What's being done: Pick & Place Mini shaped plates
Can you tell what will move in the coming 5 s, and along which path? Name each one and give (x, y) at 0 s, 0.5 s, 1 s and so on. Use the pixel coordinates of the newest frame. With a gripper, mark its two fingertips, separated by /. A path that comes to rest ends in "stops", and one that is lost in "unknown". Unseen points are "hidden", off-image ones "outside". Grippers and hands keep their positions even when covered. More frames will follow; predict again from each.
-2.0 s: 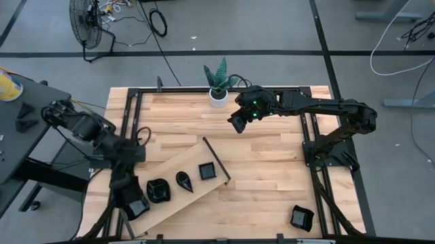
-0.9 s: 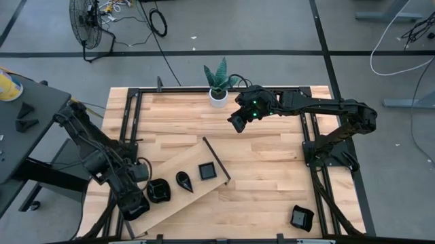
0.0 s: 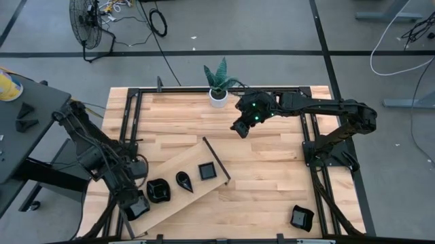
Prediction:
black square mini plate: (302, 218) (302, 218) (302, 218) (302, 218) (302, 218) hidden hidden hidden hidden hidden (290, 217)
robot's left gripper: (135, 186)/(137, 196) (150, 157)/(151, 167) (164, 146)/(164, 156) (168, 142)/(168, 151) stops
robot's right gripper: (230, 129)/(233, 125) (249, 154)/(251, 148) (265, 182)/(265, 175) (285, 208)/(285, 200) (299, 222)/(296, 213) (294, 222)/(288, 215) (295, 219)/(288, 214) (295, 216)/(289, 211) (293, 220)/(290, 218) (292, 219)/(292, 219) (282, 212)/(282, 212)

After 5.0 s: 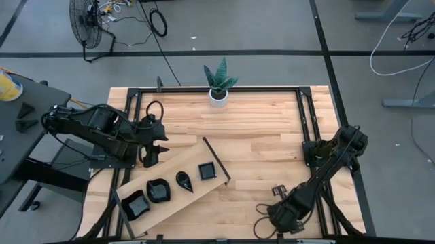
black square mini plate: (291, 218) (273, 199) (252, 167) (232, 132) (213, 119) (201, 119) (198, 124) (197, 127) stops
robot's left gripper: (168, 140)/(169, 150) (168, 140)/(169, 150) (169, 134)/(170, 144) (169, 131)/(171, 140) (167, 119)/(170, 127) (165, 121)/(169, 127) (165, 117)/(170, 123) (168, 116)/(173, 121) (169, 115)/(174, 120) (172, 113)/(177, 118) (177, 118)/(184, 120)
robot's right gripper: (283, 213)/(283, 213) (271, 191)/(271, 191) (258, 166)/(258, 166) (237, 136)/(237, 136) (218, 121)/(218, 121) (204, 120)/(204, 120) (203, 125)/(203, 125) (202, 128)/(203, 128) (201, 129)/(204, 129) (202, 129)/(208, 128) (222, 111)/(227, 109)

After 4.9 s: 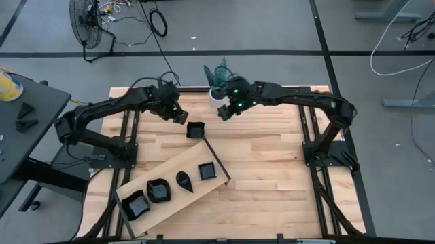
black square mini plate: (195, 129) (195, 129) (195, 129) (195, 130) (194, 131) (188, 126) (178, 128) (156, 157) (139, 184) (135, 198) (135, 205)
robot's left gripper: (177, 117)/(183, 120) (184, 121)/(190, 123) (187, 126)/(193, 128) (189, 127)/(191, 128) (190, 126)/(190, 127) (185, 118)/(185, 118) (177, 120)/(177, 120) (159, 148)/(159, 148) (139, 177)/(139, 177) (133, 186)/(133, 186) (135, 195)/(136, 195)
robot's right gripper: (218, 115)/(223, 112) (233, 107)/(238, 104) (234, 109)/(239, 106) (234, 109)/(239, 106) (234, 109)/(239, 106) (233, 109)/(238, 106) (232, 114)/(237, 109) (231, 123)/(234, 119) (231, 129)/(233, 125) (229, 128)/(231, 125) (226, 127)/(228, 123)

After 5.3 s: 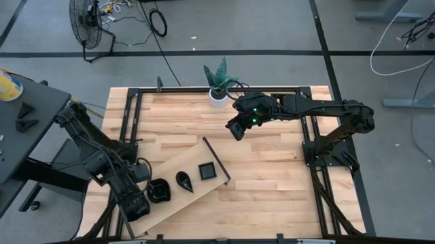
robot's left gripper: (136, 194)/(136, 196) (141, 185)/(142, 190) (155, 164)/(155, 164) (170, 137)/(170, 138) (175, 134)/(175, 134) (162, 133)/(162, 133) (159, 135)/(159, 135) stops
robot's right gripper: (226, 127)/(228, 123) (226, 130)/(228, 127) (231, 127)/(231, 126) (230, 116)/(230, 116) (224, 115)/(224, 115) (240, 126)/(240, 126) (256, 127)/(256, 127) (259, 132)/(259, 132) (263, 134)/(263, 134) stops

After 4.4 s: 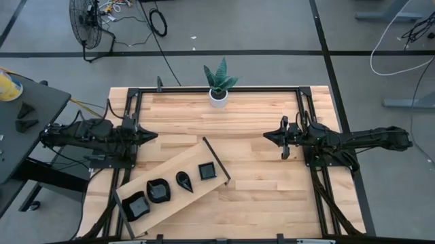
robot's left gripper: (158, 135)/(158, 136) (157, 134)/(157, 135) (155, 129)/(155, 130) (165, 134)/(165, 135) (167, 132)/(167, 132) stops

